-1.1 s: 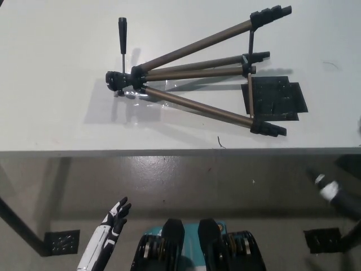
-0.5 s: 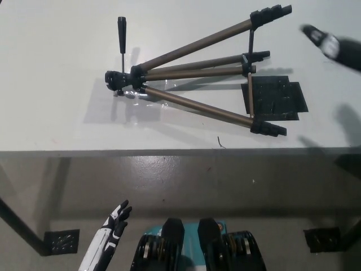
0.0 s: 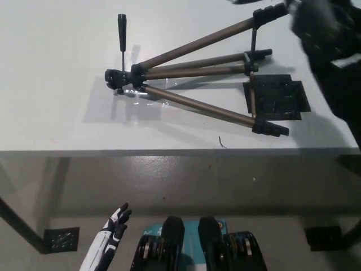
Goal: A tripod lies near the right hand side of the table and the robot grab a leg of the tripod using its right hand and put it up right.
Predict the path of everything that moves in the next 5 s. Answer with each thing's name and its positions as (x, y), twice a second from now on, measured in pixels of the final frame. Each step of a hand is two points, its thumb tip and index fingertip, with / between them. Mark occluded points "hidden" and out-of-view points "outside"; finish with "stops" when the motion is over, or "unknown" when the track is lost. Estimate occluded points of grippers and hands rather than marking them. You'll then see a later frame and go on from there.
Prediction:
bronze and black tripod: (200, 71) (200, 71) (203, 70) (206, 69) (208, 67) (194, 31) (197, 7) (203, 14) (211, 35) (212, 41) (209, 45)
left robot hand: (125, 226)/(127, 204) (123, 237)/(125, 214) stops
right robot hand: (232, 2)/(265, 0) (203, 33)/(206, 2) (220, 50)/(208, 15) (230, 52)/(218, 30) (233, 50)/(225, 42) (233, 23)/(231, 11) (248, 10)/(254, 1) (239, 22)/(242, 8) (246, 51)/(255, 38) (243, 57)/(260, 35) (231, 58)/(261, 25)

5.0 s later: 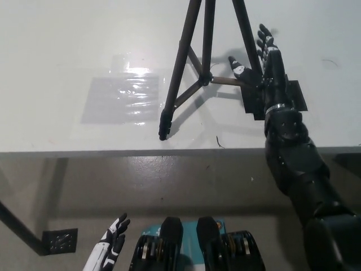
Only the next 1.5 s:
right robot hand: (231, 58)/(261, 25) (239, 58)/(270, 17) (268, 123)/(309, 73) (231, 256)/(264, 190)

